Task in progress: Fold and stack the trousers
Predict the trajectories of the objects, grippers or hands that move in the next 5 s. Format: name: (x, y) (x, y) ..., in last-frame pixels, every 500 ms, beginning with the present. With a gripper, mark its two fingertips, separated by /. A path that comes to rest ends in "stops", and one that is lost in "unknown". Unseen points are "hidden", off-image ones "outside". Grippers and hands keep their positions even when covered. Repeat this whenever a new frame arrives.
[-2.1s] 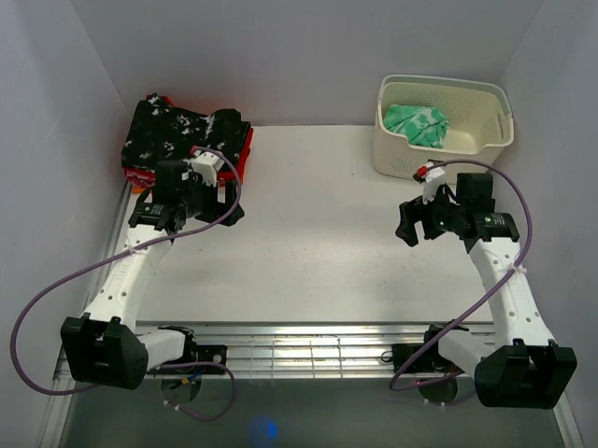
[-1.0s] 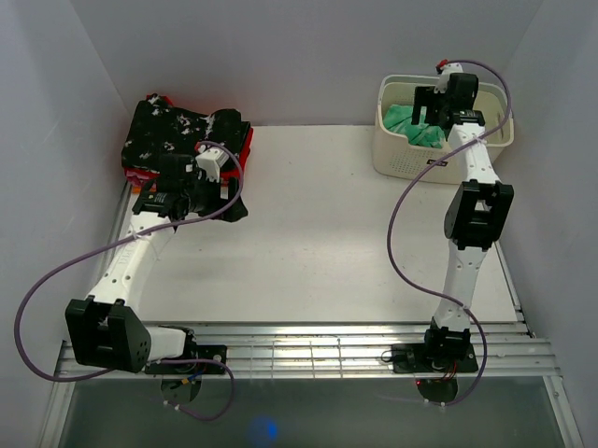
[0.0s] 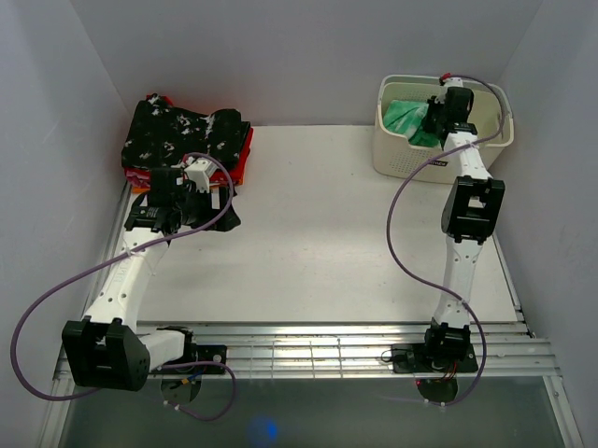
green tie-dye trousers: (414, 125) (441, 81) (466, 59) (459, 73) (397, 198) (368, 239) (353, 250) (353, 250) (353, 250) (353, 248) (354, 242)
robot's left gripper: (214, 218)/(239, 221) (214, 217)/(240, 221) (214, 221)/(240, 224) (211, 209)/(237, 214) (216, 204)/(241, 213) (225, 209)/(246, 219) (246, 221)/(262, 231) (295, 184)/(310, 196) (321, 186)/(332, 196) (318, 216)/(327, 228) (312, 207)/(325, 224)
robot's right gripper: (426, 121)/(427, 121) (471, 40)/(472, 40) outside outside (406, 158)/(407, 158) (321, 249)/(321, 248) (348, 228)/(364, 210) (401, 244)/(424, 233) (395, 248)/(412, 231) (393, 222)/(393, 222) (388, 185)/(402, 179)

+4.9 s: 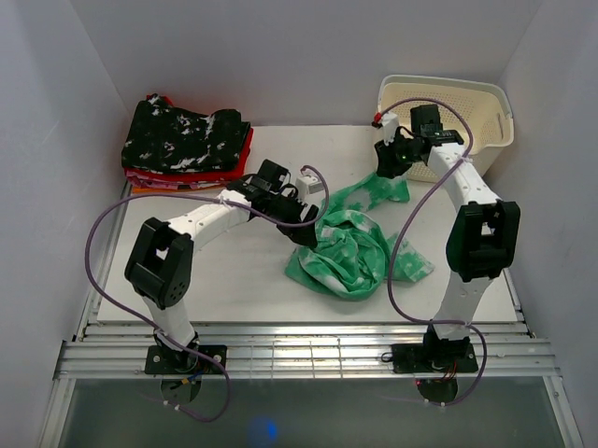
green tie-dye trousers: (354, 243) (354, 242) (354, 242) (356, 247) (352, 250) (310, 213) (310, 184) (298, 181) (268, 217) (279, 216) (291, 215)
robot's left gripper: (305, 234)/(317, 245) (342, 166)/(354, 184) (346, 214)/(354, 219) (357, 211)/(363, 215) (372, 232)/(375, 239) (317, 196)/(317, 196) (327, 158)/(327, 159) (332, 147)/(332, 147) (286, 166)/(286, 166) (280, 189)/(280, 189) (252, 174)/(252, 174)
robot's right gripper: (379, 174)/(383, 171) (426, 199)/(444, 196) (422, 220)/(439, 217) (420, 220)/(436, 217) (408, 239)/(418, 235) (375, 244)/(391, 233) (363, 210)/(384, 197) (370, 194)/(391, 185) (321, 182)/(337, 179) (276, 210)/(290, 205) (295, 224)/(296, 224)

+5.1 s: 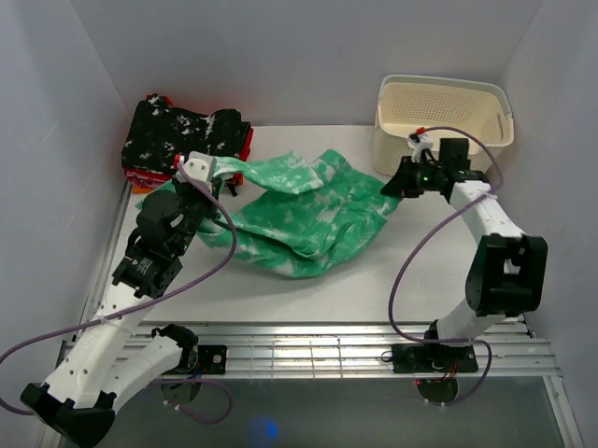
green tie-dye trousers: (293, 215) (306, 239) (316, 258) (316, 258) (315, 258) (314, 258) (314, 258) (318, 255) (329, 239) (325, 248) (318, 258)
robot's left gripper: (218, 177)/(218, 177) (197, 235)/(211, 235) (171, 219)/(202, 220) (179, 240)/(200, 245) (169, 273)/(173, 273) (156, 228)/(173, 237) (218, 200)/(233, 210) (249, 203)/(265, 214) (257, 205)/(257, 205) (160, 171)/(160, 171) (155, 267)/(155, 267)
robot's right gripper: (380, 192)/(380, 192) (427, 231)/(427, 231) (433, 250)/(442, 247) (416, 219)/(437, 207) (423, 247)/(423, 247) (434, 235)/(453, 226) (402, 209)/(420, 200) (388, 211)/(408, 200) (400, 208)/(400, 208) (439, 175)/(439, 174) (448, 235)/(448, 235)

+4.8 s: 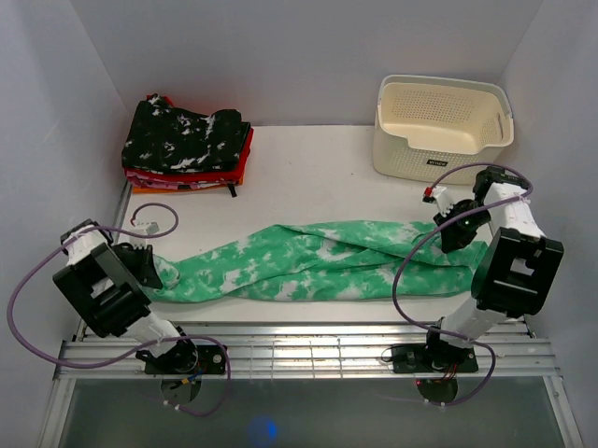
green tie-dye trousers: (318, 264) (320, 248) (338, 202) (294, 260) (290, 266) (290, 267) (290, 267) (289, 265) (288, 258) (286, 256) (306, 240)
robot's left gripper: (161, 285)/(161, 285) (162, 256)/(162, 256) (122, 175)/(122, 175) (119, 270)/(125, 270) (116, 242)/(138, 253) (160, 199)/(178, 211) (197, 203)/(213, 215) (211, 224)/(225, 236) (208, 213)/(208, 213) (204, 228)/(204, 228) (183, 207)/(183, 207)
robot's right gripper: (444, 250)/(444, 250) (437, 219)/(437, 218) (461, 153)/(461, 153) (462, 270)/(462, 270) (459, 299)/(466, 278) (480, 279)/(492, 252) (450, 225)/(468, 210) (431, 258)/(440, 250) (448, 205)/(449, 203) (451, 235)/(452, 233) (452, 241)/(470, 219)

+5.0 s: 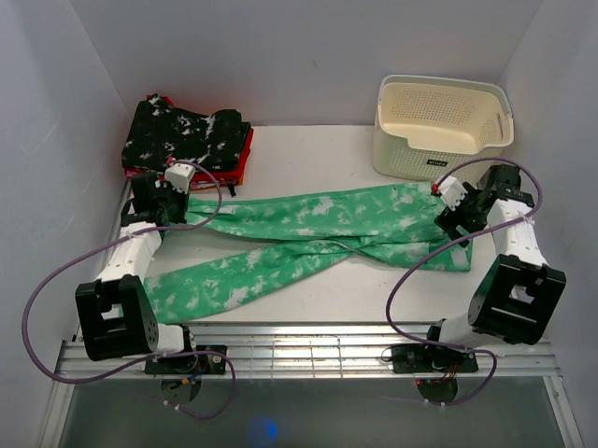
green tie-dye trousers: (307, 239) (302, 242) (307, 257) (305, 259) (304, 262) (294, 258) (294, 259) (294, 259) (294, 259) (296, 257) (315, 246)
robot's left gripper: (185, 207)/(185, 207) (183, 230)/(183, 230) (173, 222)/(194, 225) (151, 246)/(168, 252) (146, 265)/(154, 269) (142, 265)/(142, 265) (121, 204)/(130, 206) (148, 238)/(160, 241) (169, 300)/(180, 303) (148, 274)/(158, 280) (140, 279)/(150, 286)
robot's right gripper: (452, 238)/(470, 216) (450, 260)/(460, 253) (484, 283)/(487, 280) (447, 254)/(456, 245) (437, 273)/(445, 266) (440, 275)/(446, 269) (443, 275)/(449, 270) (444, 259)/(453, 249) (448, 295)/(457, 286) (451, 294)/(461, 286) (452, 291)/(462, 283)

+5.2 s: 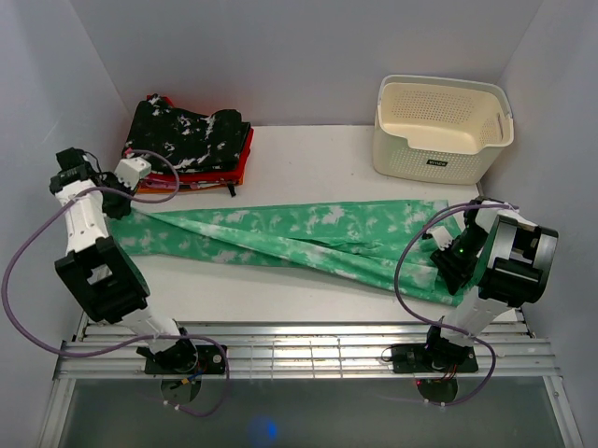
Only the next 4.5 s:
green tie-dye trousers: (321, 242) (307, 255) (299, 259) (299, 257) (300, 253) stops
robot's left gripper: (127, 213)/(127, 213) (134, 293)/(135, 294) (114, 277)/(128, 287) (149, 291)/(157, 294) (126, 268)/(135, 269) (146, 246)/(162, 254) (165, 266)/(180, 272) (165, 271)/(180, 277) (164, 272)/(167, 274) (161, 278)/(173, 284)
robot's right gripper: (452, 293)/(461, 287) (465, 297)/(475, 291) (469, 283)/(484, 273) (468, 286)/(479, 280) (462, 270)/(468, 268) (455, 236)/(469, 233) (441, 232)/(454, 233) (444, 233)/(444, 233) (464, 221)/(464, 221) (455, 234)/(481, 228)

